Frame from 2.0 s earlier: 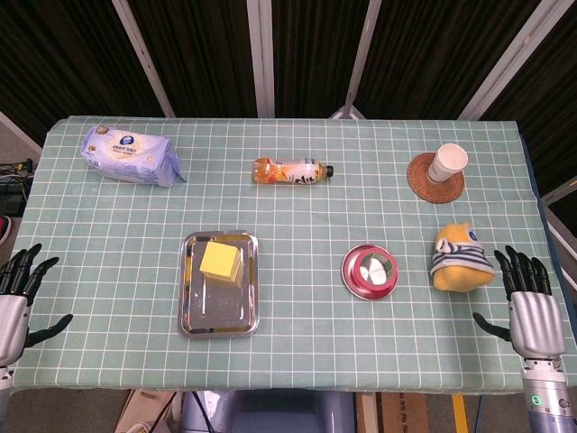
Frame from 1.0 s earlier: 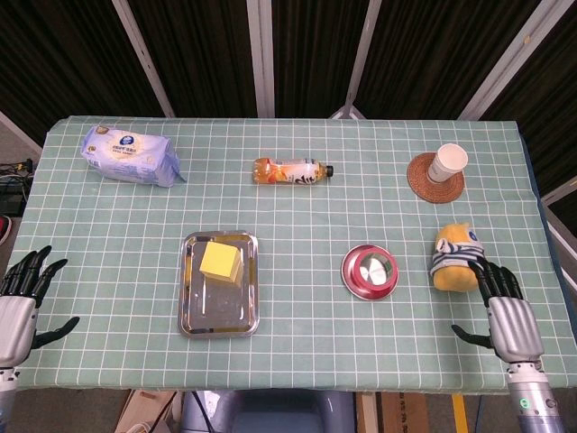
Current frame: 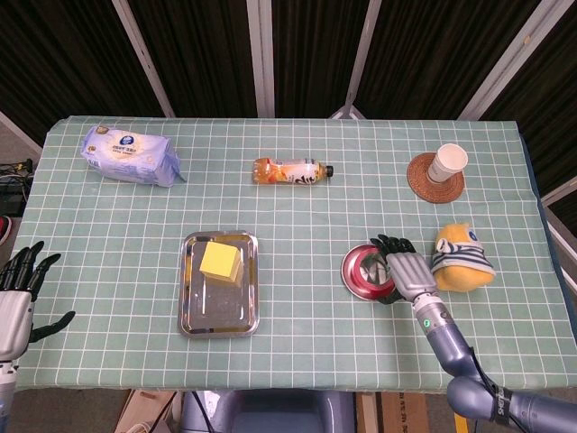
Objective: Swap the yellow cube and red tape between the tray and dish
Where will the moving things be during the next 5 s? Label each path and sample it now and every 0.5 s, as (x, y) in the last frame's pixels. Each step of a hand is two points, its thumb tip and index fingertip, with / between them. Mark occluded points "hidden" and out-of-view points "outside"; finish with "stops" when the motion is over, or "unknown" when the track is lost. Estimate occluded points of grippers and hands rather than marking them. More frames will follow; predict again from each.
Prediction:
red tape roll: (372, 271) (372, 271) (365, 265) (321, 245) (304, 246) stops
yellow cube: (221, 262) (221, 262) (221, 262) (221, 262) (221, 262) (221, 262) (221, 262) (221, 262) (223, 261) (239, 262) (284, 284)
left robot hand: (74, 312)/(60, 254) (75, 311)/(59, 253) (73, 310)/(56, 253) (69, 306)/(50, 248) (63, 303)/(43, 246) (63, 302)/(44, 243) (106, 293)/(104, 232) (182, 281)/(199, 225) (219, 284)/(238, 235) (237, 280)/(255, 245) (279, 302)/(301, 268)
right robot hand: (378, 300)/(371, 240) (373, 298)/(365, 245) (372, 288)/(360, 241) (322, 269)/(313, 221) (303, 267)/(295, 223) (319, 272)/(307, 215) (414, 286)/(417, 219) (460, 327)/(476, 263) (459, 328)/(478, 265) (462, 324)/(484, 262) (466, 322)/(490, 261)

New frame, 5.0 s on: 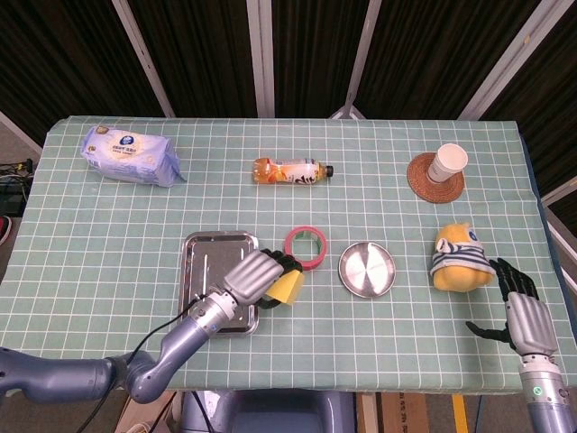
red tape roll: (305, 248) (305, 248) (305, 248) (305, 248) (305, 248) (305, 251) (307, 246) (267, 236) (218, 265) (214, 270) (214, 270)
yellow cube: (284, 284) (294, 292) (295, 300) stops
left robot hand: (279, 302)/(301, 268) (286, 319)/(313, 279) (292, 317)/(322, 270) (303, 282)/(330, 234) (308, 281)/(332, 231) (306, 276)/(329, 231) (308, 269)/(327, 228) (268, 260)/(287, 217) (216, 287)/(237, 246) (215, 292)/(239, 247) (182, 282)/(199, 223)
right robot hand: (466, 322)/(490, 261) (471, 323)/(496, 261) (473, 321)/(499, 260) (477, 320)/(504, 261) (479, 320)/(506, 261) (478, 319)/(505, 260) (478, 318)/(506, 260) (476, 319)/(503, 260) (472, 320)/(499, 262) (473, 321)/(499, 262) (438, 320)/(451, 256)

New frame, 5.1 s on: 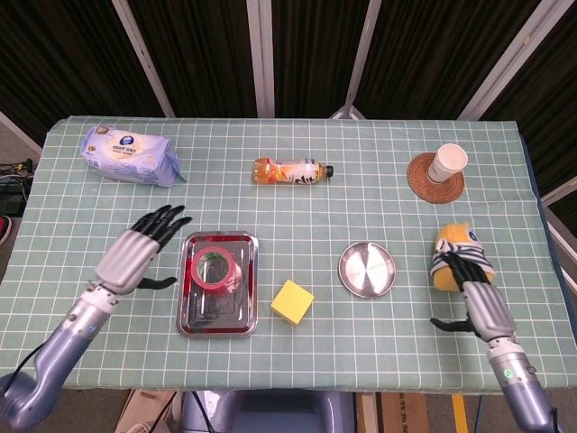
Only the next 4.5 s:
yellow cube: (292, 302) (292, 302) (292, 302) (293, 303) (301, 304) (324, 284) (364, 266) (372, 264) stops
left robot hand: (176, 280)/(191, 218) (116, 311)/(107, 248) (110, 308)/(96, 245) (106, 304)/(91, 242) (105, 303)/(88, 241) (103, 301)/(85, 240) (99, 299)/(79, 238) (98, 299)/(78, 238) (96, 298)/(75, 237) (90, 310)/(74, 249)
right robot hand: (431, 320)/(442, 255) (339, 334)/(312, 272) (306, 336)/(275, 281) (302, 330)/(274, 279) (306, 323)/(286, 284) (328, 303)/(314, 265) (364, 283)/(356, 246) (374, 280)/(364, 229) (397, 284)/(384, 226) (450, 305)/(459, 241)

